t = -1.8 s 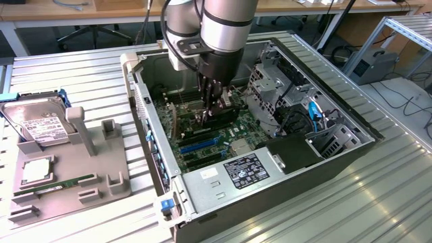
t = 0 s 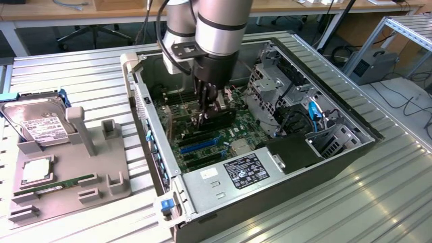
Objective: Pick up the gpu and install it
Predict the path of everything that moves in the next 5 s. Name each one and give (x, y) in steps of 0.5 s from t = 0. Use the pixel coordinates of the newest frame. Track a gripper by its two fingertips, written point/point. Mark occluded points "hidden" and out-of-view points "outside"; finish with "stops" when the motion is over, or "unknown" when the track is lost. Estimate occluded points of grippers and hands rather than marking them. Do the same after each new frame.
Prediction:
black graphics card: (203, 124) (201, 124) (201, 125) (202, 127) (202, 128) (203, 129) (203, 130) stops
gripper: (203, 116)/(206, 122) (202, 117)/(205, 122) (201, 118)/(204, 124) (201, 120)/(204, 126) (202, 123)/(205, 128) (203, 123)/(206, 129) (202, 123)/(205, 128) (203, 125)/(206, 130) stops

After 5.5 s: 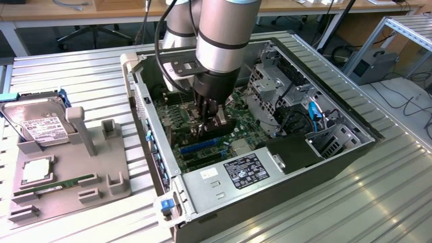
gripper: (202, 127)/(205, 133) (201, 128)/(204, 134) (200, 129)/(203, 135) (199, 129)/(202, 135) (198, 130)/(201, 136) (198, 131)/(200, 137) (198, 132)/(200, 137) stops

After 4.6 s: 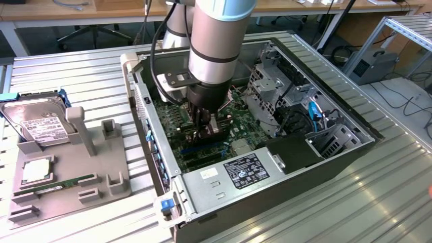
gripper: (197, 134)/(200, 140) (197, 134)/(200, 140) (197, 135)/(200, 141) (197, 135)/(200, 141) (196, 132)/(201, 143) (196, 131)/(201, 142) (196, 126)/(201, 137) (196, 122)/(201, 132) (200, 123)/(203, 130) (208, 124)/(208, 125) (210, 124)/(210, 124)

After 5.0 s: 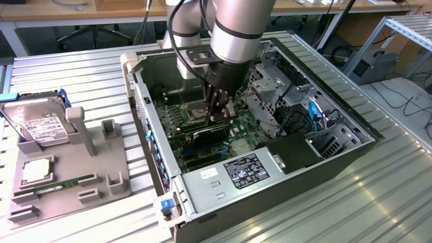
gripper: (210, 124)/(210, 124) (210, 124)/(210, 124) (209, 124)/(209, 124) (205, 126)/(205, 126) (200, 129)/(200, 129) (198, 130)/(198, 130) (196, 130)/(196, 131) stops

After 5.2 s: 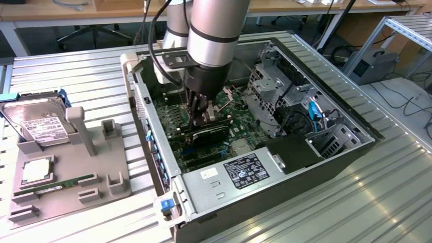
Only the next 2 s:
gripper: (194, 128)/(194, 128) (197, 127)/(197, 127) (204, 125)/(204, 125) (210, 124)/(210, 124) (214, 122)/(214, 123)

